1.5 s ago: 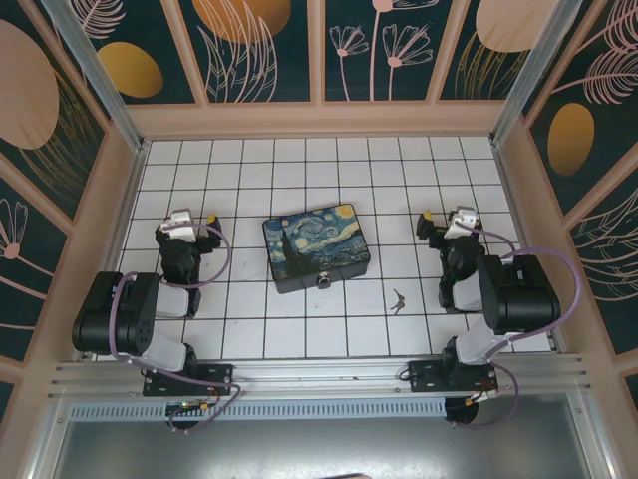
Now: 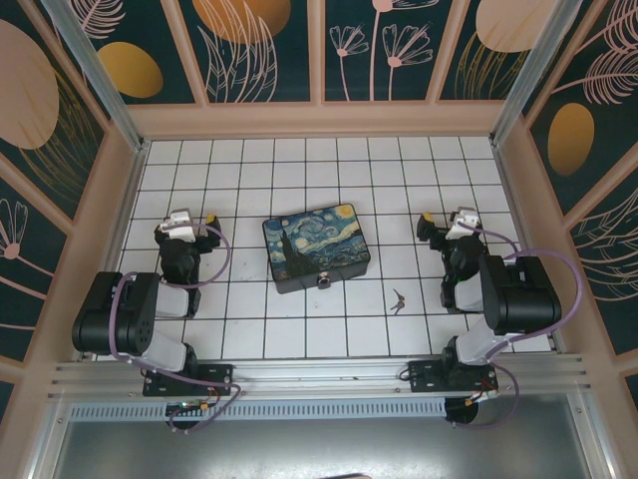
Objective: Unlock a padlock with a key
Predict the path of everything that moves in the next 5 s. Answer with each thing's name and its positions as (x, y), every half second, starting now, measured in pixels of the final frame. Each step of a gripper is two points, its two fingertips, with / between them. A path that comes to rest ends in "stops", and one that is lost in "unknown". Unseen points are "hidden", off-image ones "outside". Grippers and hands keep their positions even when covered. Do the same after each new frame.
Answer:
Starry Night tin box: (316, 247) (316, 247) (316, 247) (316, 247) (316, 247) (317, 246) (322, 238) (327, 221) (329, 213) stops
robot's left gripper: (172, 220)/(207, 213) (166, 208)/(201, 200) (229, 211)/(265, 205) (283, 262)/(317, 267) (311, 277)/(342, 281) (298, 287)/(329, 289) (306, 272)/(335, 274) (317, 254)/(349, 249) (328, 266)/(358, 268) (336, 280)/(365, 285) (334, 277)/(364, 282)
robot's right gripper: (429, 214)/(464, 216) (436, 187)/(466, 196) (403, 267)/(419, 275) (400, 290)/(411, 296) (397, 289)/(408, 296) (395, 283)/(407, 289) (398, 283)/(410, 288) (398, 281)/(409, 286) (397, 287)/(406, 292) (397, 294)/(406, 299) (397, 295)/(405, 299)

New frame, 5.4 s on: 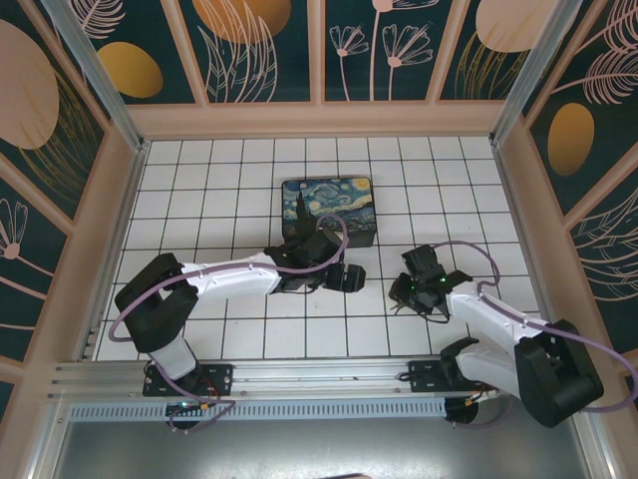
bunch of small keys: (399, 302) (399, 302) (398, 302) (393, 302) (394, 302) (396, 302) (395, 302) (388, 302) (379, 303) (374, 300) (371, 296)
robot's left gripper: (331, 272)/(360, 277) (327, 267)/(356, 271) (324, 264)/(353, 268) (326, 262)/(354, 267) (326, 260)/(353, 266) (326, 260)/(353, 266) (326, 260)/(353, 266) (325, 260)/(353, 265) (325, 260)/(353, 265) (336, 285)/(353, 290) (342, 287)/(350, 289)
robot's right gripper: (394, 293)/(404, 297) (389, 293)/(400, 296) (391, 295)/(399, 296) (385, 286)/(389, 286) (386, 289)/(397, 292) (389, 293)/(396, 294) (387, 293)/(394, 294) (381, 293)/(385, 293) (377, 292)/(377, 292) (375, 288)/(375, 288) (372, 283)/(373, 283)

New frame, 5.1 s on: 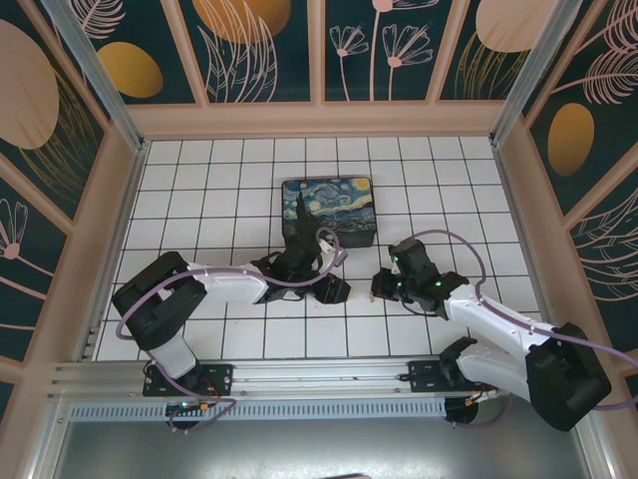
bunch of small keys: (371, 295) (364, 285) (360, 281) (356, 280) (354, 280) (352, 281) (352, 283) (352, 283) (351, 283) (344, 281) (345, 282)
robot's left gripper: (344, 288)/(351, 291) (350, 285)/(355, 289) (355, 284)/(358, 288) (351, 287)/(353, 290) (350, 280)/(353, 285) (320, 261)/(329, 266) (316, 269)/(325, 273) stops
robot's right gripper: (373, 284)/(373, 284) (365, 272)/(366, 272) (360, 271)/(361, 271) (359, 268)/(360, 268) (356, 265)/(357, 265) (356, 274)/(365, 277) (350, 279)/(363, 283) (351, 281)/(363, 284) (350, 281)/(362, 283) (340, 272)/(351, 274) (343, 274)/(355, 276)

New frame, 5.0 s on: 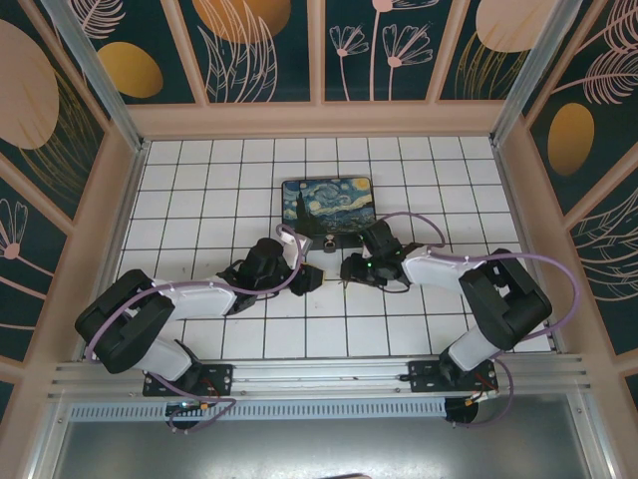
bunch of small keys: (345, 282) (345, 282) (336, 280) (330, 282) (332, 275) (333, 267) (329, 261) (326, 254) (325, 254) (328, 261) (334, 270)
robot's left gripper: (317, 268)/(325, 272) (317, 268)/(325, 271) (317, 268)/(325, 271) (319, 272)/(326, 275) (324, 278)/(330, 278) (321, 266)/(325, 268) (326, 261)/(329, 265) (326, 258)/(328, 261) (327, 263)/(327, 263) (333, 277)/(333, 277) (340, 280)/(340, 280)
robot's right gripper: (343, 274)/(355, 276) (346, 276)/(353, 276) (339, 273)/(341, 274) (338, 280)/(338, 280) (339, 269)/(339, 269) (337, 257)/(337, 257) (327, 246)/(327, 246) (325, 252)/(325, 252) (326, 252)/(328, 252) (333, 255)/(342, 255) (334, 265)/(340, 261)

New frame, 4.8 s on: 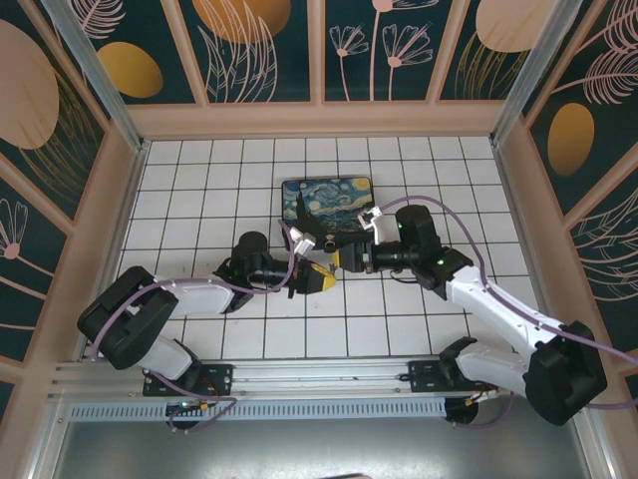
bunch of small keys: (333, 268) (336, 273) (338, 276) stops
robot's right gripper: (333, 259)/(340, 256) (334, 265)/(336, 264) (339, 267)/(339, 267) (344, 269)/(344, 269) (343, 269)/(343, 269) (343, 270)/(343, 270) (341, 269)/(342, 269) stops

